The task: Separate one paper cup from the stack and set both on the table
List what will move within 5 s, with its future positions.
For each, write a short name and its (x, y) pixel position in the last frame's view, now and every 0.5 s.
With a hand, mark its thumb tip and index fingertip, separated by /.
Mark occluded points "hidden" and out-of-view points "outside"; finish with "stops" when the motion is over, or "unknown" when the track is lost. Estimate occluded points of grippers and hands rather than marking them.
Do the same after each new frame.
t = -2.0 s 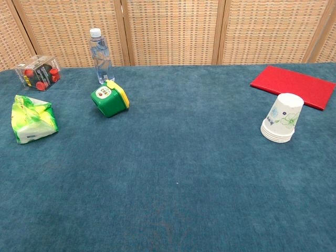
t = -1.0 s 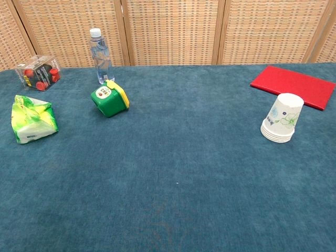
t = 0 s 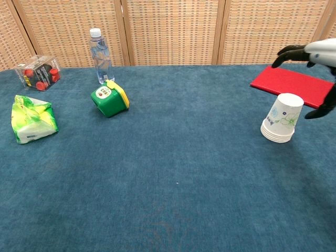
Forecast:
stack of white paper cups: (282, 117) (282, 117) (282, 117) (282, 117) (279, 116) (250, 88) (214, 66) (186, 45) (181, 37) stops
single white paper cup: (281, 120) (281, 120) (281, 120) (281, 120) (277, 119) (248, 91) (211, 69) (182, 48) (178, 40) stops
left robot hand: outside outside outside outside outside outside outside outside outside (49, 83)/(53, 54) (88, 70)/(91, 54)
right robot hand: (306, 117)/(272, 67) (301, 120)/(275, 77) (297, 126)/(274, 91) (292, 131)/(273, 103) (282, 126)/(272, 104) (253, 98)/(248, 74) (214, 74)/(212, 48) (184, 51)/(185, 25) (179, 42)/(181, 16) (182, 42)/(184, 16) (180, 43)/(181, 18)

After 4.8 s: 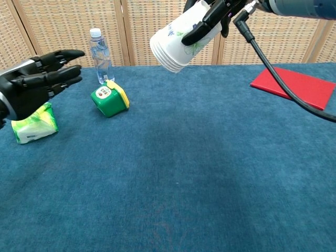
stack of white paper cups: (184, 36) (179, 40) (177, 44) (180, 45) (181, 45) (184, 46) (186, 48) (190, 48) (198, 47) (214, 40) (259, 53)
single white paper cup: (181, 39) (175, 44) (173, 47) (176, 48) (178, 48) (180, 49) (182, 51) (180, 54) (169, 59) (135, 85) (98, 96)
left robot hand: (80, 71)/(84, 54) (99, 70)/(101, 55) (117, 71)/(117, 60) (133, 73)/(132, 66) (146, 70)/(145, 64) (157, 69)/(154, 63) (163, 66)/(159, 60) (163, 67)/(158, 61) (153, 69)/(148, 64) (136, 71)/(129, 65) (109, 85)/(102, 78)
right robot hand: (182, 41)/(184, 16) (176, 46)/(178, 20) (174, 49)/(175, 24) (177, 50)/(179, 24) (179, 50)/(180, 25) (181, 52)/(182, 26) (184, 54)/(184, 28) (188, 54)/(187, 29) (196, 52)/(195, 28) (212, 46)/(212, 22) (259, 61)/(256, 36)

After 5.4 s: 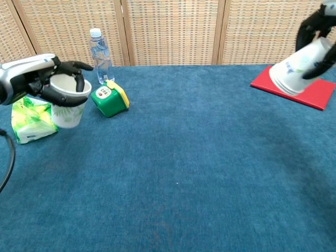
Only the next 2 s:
stack of white paper cups: (301, 67) (330, 92) (325, 119) (321, 129) (319, 134)
single white paper cup: (69, 101) (28, 111) (25, 141) (18, 153) (6, 159)
left robot hand: (87, 99)/(79, 90) (48, 117)/(39, 110) (33, 131)/(41, 89) outside outside

